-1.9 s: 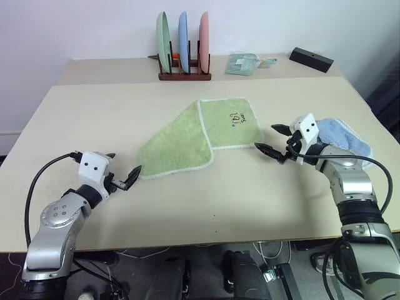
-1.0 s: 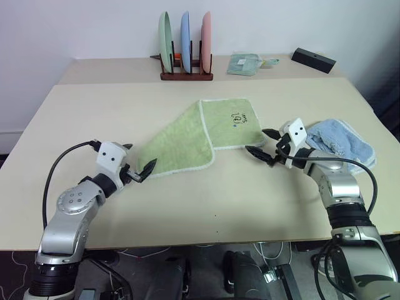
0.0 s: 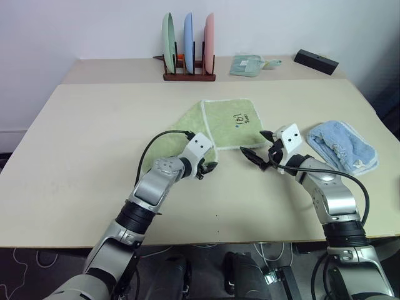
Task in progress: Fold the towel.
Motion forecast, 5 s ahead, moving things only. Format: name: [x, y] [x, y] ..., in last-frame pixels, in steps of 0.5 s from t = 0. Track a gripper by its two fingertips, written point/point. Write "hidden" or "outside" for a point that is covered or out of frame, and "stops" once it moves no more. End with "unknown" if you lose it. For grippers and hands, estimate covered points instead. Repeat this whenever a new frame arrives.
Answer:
green towel: [201, 136] [195, 147] [178, 167] [175, 167] [175, 142] [175, 118] [175, 77] [188, 145] [188, 159] [186, 159] [186, 156]
left gripper: [204, 146]/[217, 163] [181, 180]/[188, 188] [140, 214]/[143, 219] [114, 206]/[118, 211] [106, 160]/[109, 163] [98, 113]/[100, 116] [79, 52]/[83, 54] [116, 165]/[120, 168] [113, 176]/[117, 179] [107, 159]/[111, 161] [111, 143]/[117, 145]
right gripper: [259, 132]/[239, 147] [260, 128]/[242, 147] [258, 123]/[245, 146] [238, 118]/[236, 144] [249, 98]/[247, 116] [260, 79]/[259, 88] [279, 45]/[279, 49] [284, 140]/[284, 143] [267, 138]/[269, 142] [254, 125]/[256, 129] [258, 127]/[258, 132]

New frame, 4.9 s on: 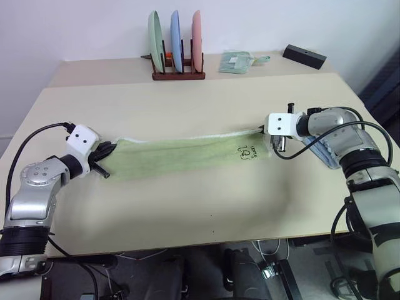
green towel: [186, 156] [186, 157] [187, 155] [188, 154] [188, 154] [221, 148] [220, 151] [215, 152] stops
left gripper: [112, 142]/[117, 144] [107, 148]/[115, 152] [108, 136]/[126, 147] [131, 132]/[153, 152] [170, 153]/[186, 179] [172, 159]/[187, 183] [174, 155]/[189, 179] [172, 154]/[188, 177] [165, 168]/[184, 186] [158, 180]/[179, 191] [161, 173]/[176, 172]
right gripper: [258, 127]/[259, 131] [257, 126]/[256, 133] [267, 142]/[259, 154] [268, 162]/[253, 172] [258, 148]/[253, 151] [295, 135]/[293, 138] [257, 145]/[255, 149] [237, 150]/[231, 164] [234, 145]/[230, 154] [232, 140]/[229, 146] [234, 131]/[224, 147]

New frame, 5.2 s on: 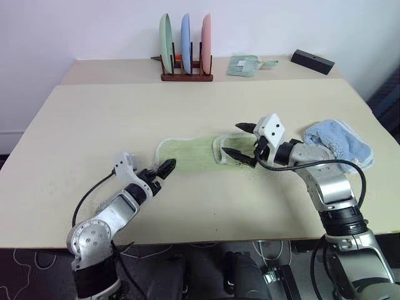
green towel: [214, 152] [214, 152] [175, 154] [169, 154] [180, 153] [190, 152] [189, 153] [186, 157] [187, 156] [190, 156] [179, 153]
left gripper: [166, 166]/[176, 159] [169, 162]/[171, 159] [118, 152]/[120, 149] [134, 149]/[139, 151] [163, 153]/[173, 162] [182, 152]/[192, 161] [169, 153]/[173, 156] [168, 157]/[170, 159] [143, 151]/[159, 149] [169, 156]/[173, 153] [166, 156]/[169, 154]
right gripper: [235, 125]/[221, 148] [232, 134]/[221, 158] [241, 139]/[229, 162] [246, 135]/[233, 156] [246, 133]/[234, 152] [245, 129]/[238, 140] [201, 136]/[199, 139] [199, 160]/[198, 162] [216, 139]/[206, 161] [225, 144]/[216, 172] [232, 147]/[222, 175]

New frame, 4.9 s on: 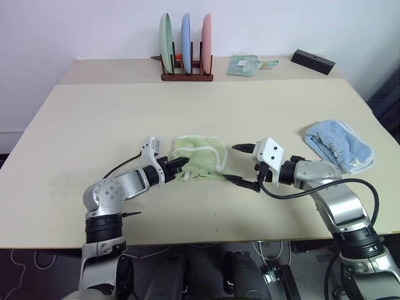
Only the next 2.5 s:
green towel: [199, 157] [96, 136] [63, 166] [66, 164] [58, 168] [56, 169]
left gripper: [187, 161]/[189, 158] [84, 139]/[86, 136] [66, 177]/[66, 174] [96, 188]/[101, 183] [136, 150]/[155, 158] [147, 141]/[169, 152]
right gripper: [231, 147]/[222, 175] [233, 145]/[223, 173] [227, 142]/[218, 170] [230, 143]/[221, 171] [251, 134]/[236, 157] [266, 133]/[249, 153]

